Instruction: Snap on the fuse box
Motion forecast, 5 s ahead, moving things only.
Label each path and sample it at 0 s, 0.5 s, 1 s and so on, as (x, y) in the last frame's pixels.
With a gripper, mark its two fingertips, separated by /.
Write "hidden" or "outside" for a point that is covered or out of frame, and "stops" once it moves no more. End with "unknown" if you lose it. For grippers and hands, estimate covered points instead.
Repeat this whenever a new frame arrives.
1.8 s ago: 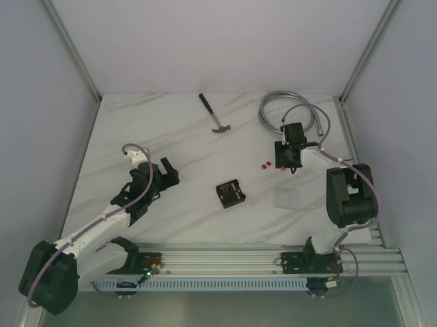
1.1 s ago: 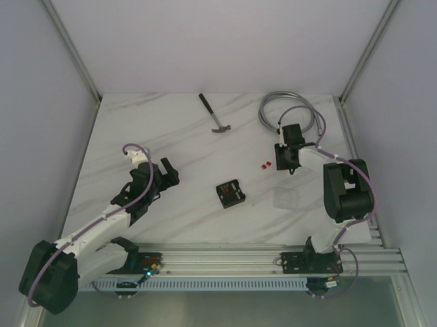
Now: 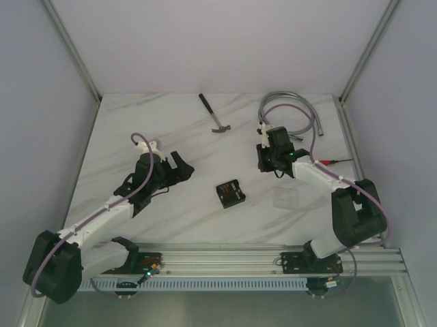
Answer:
robot's left gripper: (175, 174)/(192, 168) (196, 168)/(207, 163) (207, 166)/(213, 164) (210, 164)/(214, 163) (210, 165)/(212, 163) (197, 163)/(204, 159) (179, 157)/(192, 151) (195, 131)/(203, 129) (202, 125)/(207, 123) (203, 126)/(206, 125) (206, 132)/(207, 132)
robot's right gripper: (259, 166)/(264, 165) (228, 167)/(232, 165) (215, 170)/(218, 167) (212, 170)/(215, 167) (212, 168)/(214, 166) (212, 169)/(217, 165) (221, 164)/(235, 159) (235, 167)/(256, 162) (239, 166)/(260, 161) stops

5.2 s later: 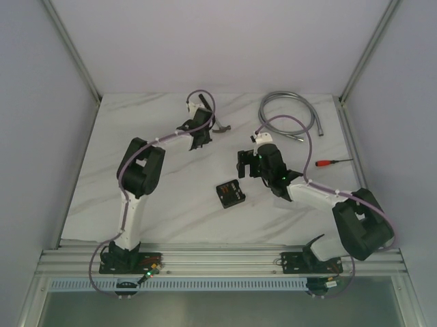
robot's left gripper: (202, 140)/(204, 140) (196, 170)/(197, 169) (186, 182)/(191, 181) (180, 186)/(191, 184) (178, 182)/(192, 180) (170, 190)/(186, 187) (173, 188)/(186, 186) (178, 185)/(188, 185) (182, 187)/(192, 187) (173, 188)/(185, 186) (175, 190)/(185, 190)
robot's right gripper: (238, 165)/(259, 160) (238, 168)/(258, 163) (233, 174)/(254, 168) (232, 176)/(252, 169) (231, 177)/(251, 169) (231, 177)/(251, 170) (231, 177)/(250, 170) stops

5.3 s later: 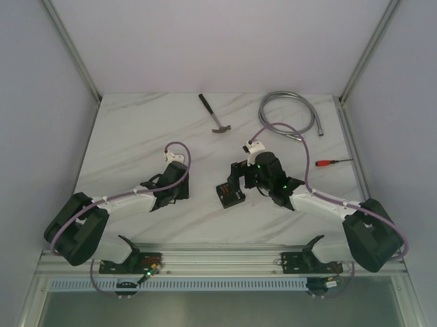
small orange fuse: hidden hidden hidden hidden (204, 179) hidden hidden hidden hidden (270, 97) (270, 97)
coiled metal hose: (290, 116) (290, 116) (290, 116) (290, 116) (290, 116) (290, 116) (290, 116) (292, 117) (295, 119) (303, 124) (316, 133)
red-handled screwdriver: (334, 162) (334, 162) (334, 162) (334, 162) (334, 162) (334, 162) hidden hidden hidden (334, 162) (339, 174)
robot's left gripper: (179, 191)/(188, 191) (180, 189)/(189, 188) (181, 191)/(188, 192) (185, 191)/(190, 191) (202, 191)/(206, 191) (189, 187)/(203, 183) (166, 182)/(186, 175) (159, 180)/(179, 174) stops
robot's right gripper: (228, 179)/(248, 171) (228, 180)/(247, 172) (228, 180)/(247, 172) (227, 180)/(246, 172) (225, 183)/(244, 174) (235, 164)/(257, 159) (252, 134)/(270, 134) (269, 126)/(285, 128) (258, 117)/(274, 118) (273, 125)/(283, 126) (285, 118)/(300, 122)

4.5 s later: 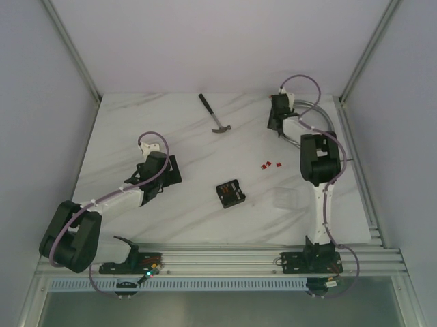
coiled metal hose: (305, 125) (316, 133) (323, 137) stops
red-handled screwdriver: (334, 162) (340, 174) (343, 181) stops
robot's right gripper: (275, 126)/(285, 128) (284, 117)/(299, 120) (274, 94)/(284, 96) (270, 93)/(278, 95) (268, 95)/(274, 99) (265, 98)/(270, 100) (267, 94)/(273, 97) (267, 87)/(278, 94) (264, 88)/(275, 96) (251, 93)/(263, 99) (243, 104)/(253, 106)

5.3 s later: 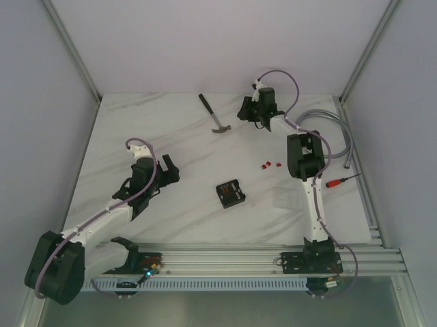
small orange fuse: hidden hidden hidden hidden (252, 150) (255, 158) (258, 167) stops
robot's right gripper: (239, 116)/(247, 116) (243, 139)/(250, 138) (249, 159)/(257, 158) (249, 149)/(260, 149) (250, 146)/(258, 147) (251, 153)/(256, 153) (255, 169)/(261, 169) (254, 165)/(263, 163) (255, 165)/(262, 164) (253, 167)/(260, 166) (254, 167)/(259, 167)

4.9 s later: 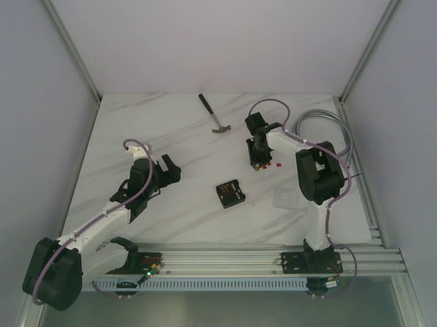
small orange fuse: (257, 168) (253, 166) (238, 166) (228, 167) (225, 166) hidden (221, 168) (224, 175) (227, 182) stops
robot's left gripper: (159, 174)/(179, 168) (177, 174)/(194, 171) (209, 170)/(219, 170) (222, 170)/(227, 171) (225, 169)/(227, 170) (226, 168)/(226, 168) (221, 166)/(221, 166) (226, 182)/(226, 182) (229, 187)/(229, 187) stops
robot's right gripper: (254, 167)/(259, 166) (250, 163)/(255, 163) (237, 162)/(242, 162) (227, 162)/(231, 163) (223, 162)/(227, 163) (223, 163)/(227, 164) (227, 159)/(235, 157) (230, 175)/(233, 165) (229, 182)/(229, 174) (228, 183)/(228, 179) (228, 182)/(228, 180)

